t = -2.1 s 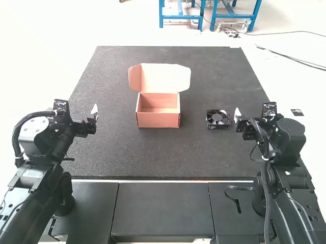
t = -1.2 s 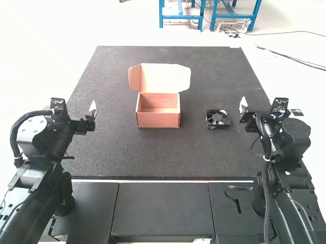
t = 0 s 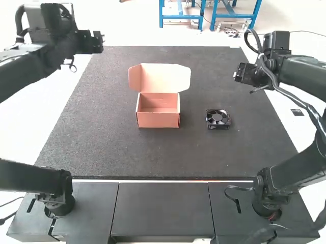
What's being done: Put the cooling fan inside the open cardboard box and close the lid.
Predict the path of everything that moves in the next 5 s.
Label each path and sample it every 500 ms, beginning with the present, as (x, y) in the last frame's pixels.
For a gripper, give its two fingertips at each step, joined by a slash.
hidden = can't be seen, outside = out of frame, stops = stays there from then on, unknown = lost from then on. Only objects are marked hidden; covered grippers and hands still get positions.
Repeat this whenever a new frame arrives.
black cooling fan: (218, 119) (218, 119) (218, 119) (218, 119) (219, 119) (220, 121) (207, 122) (168, 110) (158, 101) (157, 97) (158, 100)
robot's left gripper: (77, 39)/(102, 38) (96, 51)/(117, 50) (96, 54)/(118, 53) (96, 56)/(118, 55) (91, 56)/(113, 55) (91, 56)/(112, 55) (90, 63)/(111, 62) (89, 69)/(111, 68) (87, 65)/(109, 64) (87, 65)/(109, 64) (88, 68)/(109, 67)
robot's right gripper: (236, 78)/(258, 82) (227, 105)/(246, 108) (225, 116)/(244, 116) (224, 120)/(242, 120) (229, 119)/(233, 119) (230, 121)/(230, 121) (225, 119)/(225, 119) (172, 101)/(172, 101) (169, 98)/(169, 98) stops

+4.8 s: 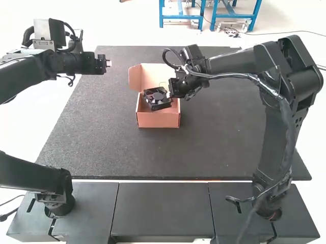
black cooling fan: (157, 99) (158, 102) (158, 102) (158, 106) (159, 110) stops
robot's left gripper: (87, 65)/(109, 64) (88, 71)/(110, 70) (88, 72)/(110, 71) (89, 75)/(110, 74) (91, 76)/(112, 75) (116, 70)/(135, 71) (109, 70)/(128, 69) (107, 69)/(126, 68) (111, 75)/(129, 74) (120, 69)/(135, 68) (120, 72)/(131, 72)
robot's right gripper: (168, 96)/(168, 96) (168, 98)/(168, 98) (168, 99)/(168, 99) (167, 98)/(171, 98) (162, 89)/(172, 88) (180, 62)/(194, 60) (185, 67)/(195, 65) (188, 68)/(190, 68) (187, 68)/(187, 68) stops

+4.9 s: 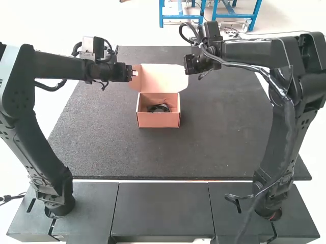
robot's left gripper: (121, 74)/(135, 73) (120, 70)/(126, 70) (126, 69)/(127, 69) (128, 69)/(128, 68) (128, 70)/(137, 69) (132, 69)/(133, 69) (132, 69)/(132, 69) (136, 72)/(136, 72) (135, 76)/(135, 76) (131, 79)/(134, 79) (125, 76)/(139, 76)
robot's right gripper: (186, 69)/(186, 69) (186, 70)/(186, 70) (186, 70)/(186, 70) (186, 70)/(186, 70) (185, 70)/(185, 70) (185, 70)/(185, 70) (185, 70)/(185, 70) (174, 75)/(174, 75) (177, 95)/(177, 95) (176, 97)/(176, 97) (177, 75)/(177, 75)

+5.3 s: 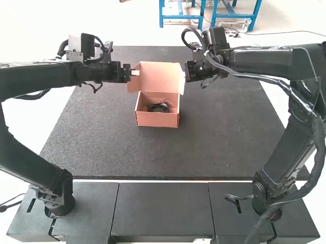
robot's left gripper: (119, 73)/(135, 72) (108, 68)/(125, 68) (112, 75)/(129, 77) (122, 80)/(137, 82) (123, 71)/(128, 72) (119, 72)/(133, 74) (119, 74)/(131, 76) (121, 71)/(126, 71) (117, 72)/(130, 74) (122, 78)/(127, 79) (126, 78)/(126, 78)
robot's right gripper: (184, 74)/(184, 74) (183, 76)/(183, 76) (183, 77)/(183, 77) (183, 78)/(183, 78) (183, 83)/(183, 83) (182, 81)/(182, 81) (182, 75)/(182, 75) (182, 76)/(182, 76) stops

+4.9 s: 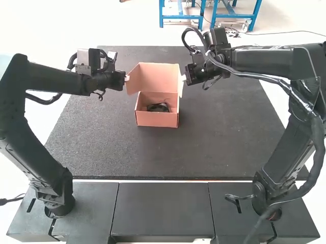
pink cardboard box: (156, 94) (158, 95) (157, 98) (156, 102) (155, 107) (155, 107) (155, 107) (155, 109) (155, 113) stops
robot's left gripper: (126, 78)/(126, 78) (135, 79)/(135, 79) (137, 86)/(137, 86) (134, 98)/(134, 98) (132, 108)/(132, 108) (117, 93)/(135, 97) (133, 41)/(151, 45) (140, 96)/(156, 99) (142, 111)/(158, 117) (148, 112)/(164, 117) (84, 51)/(109, 54)
robot's right gripper: (182, 78)/(182, 78) (182, 78)/(182, 78) (176, 91)/(176, 91) (174, 104)/(174, 104) (174, 114)/(174, 114) (165, 102)/(182, 97) (174, 102)/(192, 99) (176, 92)/(194, 92) (180, 92)/(199, 93) (187, 90)/(207, 90) (233, 72)/(261, 71)

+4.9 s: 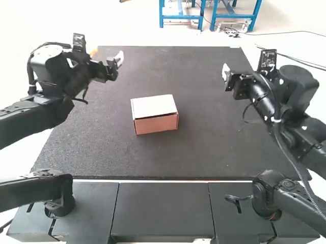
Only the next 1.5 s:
robot's left gripper: (98, 53)/(122, 57) (66, 73)/(95, 78) (63, 83)/(93, 91) (80, 98)/(104, 105)
robot's right gripper: (225, 69)/(252, 66) (267, 84)/(299, 89) (274, 80)/(307, 86) (251, 109)/(278, 112)

